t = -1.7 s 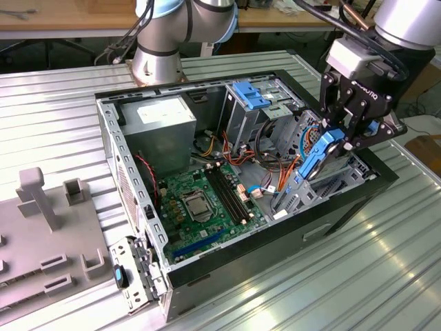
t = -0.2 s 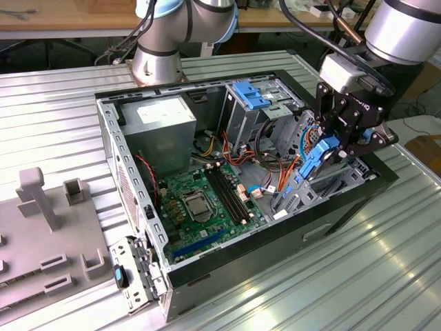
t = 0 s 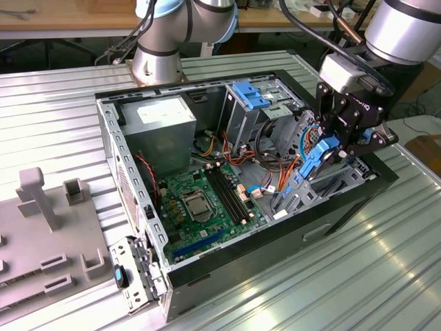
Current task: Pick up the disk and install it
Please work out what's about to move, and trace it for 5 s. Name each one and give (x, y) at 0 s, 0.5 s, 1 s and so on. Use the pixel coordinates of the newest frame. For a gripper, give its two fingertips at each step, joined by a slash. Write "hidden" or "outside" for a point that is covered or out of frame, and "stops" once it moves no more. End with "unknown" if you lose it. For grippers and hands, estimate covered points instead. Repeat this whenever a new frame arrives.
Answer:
hard disk in blue caddy: (325, 169) (314, 181) (310, 186) stops
gripper: (324, 147)/(335, 158) (323, 145)/(337, 160) (323, 145)/(337, 160) (324, 145)/(338, 159) (326, 147)/(336, 157) (331, 152)/(331, 152) (331, 152)/(331, 152) (331, 152)/(332, 152) (331, 152)/(331, 152) (332, 151)/(332, 151) (335, 149)/(335, 149)

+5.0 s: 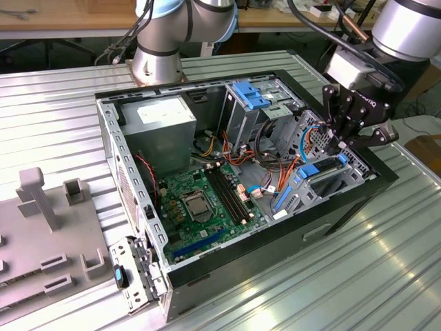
gripper: (335, 149)/(335, 149) (337, 147)/(337, 147) (342, 144)/(342, 145) (344, 139)/(345, 140) (343, 134)/(344, 134) (342, 129)/(342, 129) (340, 126)/(340, 126) (339, 124)/(339, 125) (338, 123)/(339, 124) (338, 122)/(338, 123) (338, 120)/(338, 120)

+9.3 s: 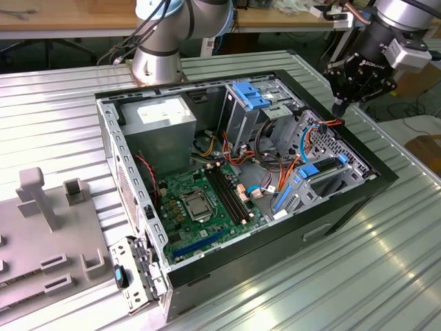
gripper: (337, 110)/(338, 110) (338, 110)/(338, 110) (344, 110)/(344, 110) (349, 114)/(349, 114) (349, 113)/(349, 113) (347, 114)/(347, 114) (350, 115)/(350, 115) (345, 113)/(345, 113) stops

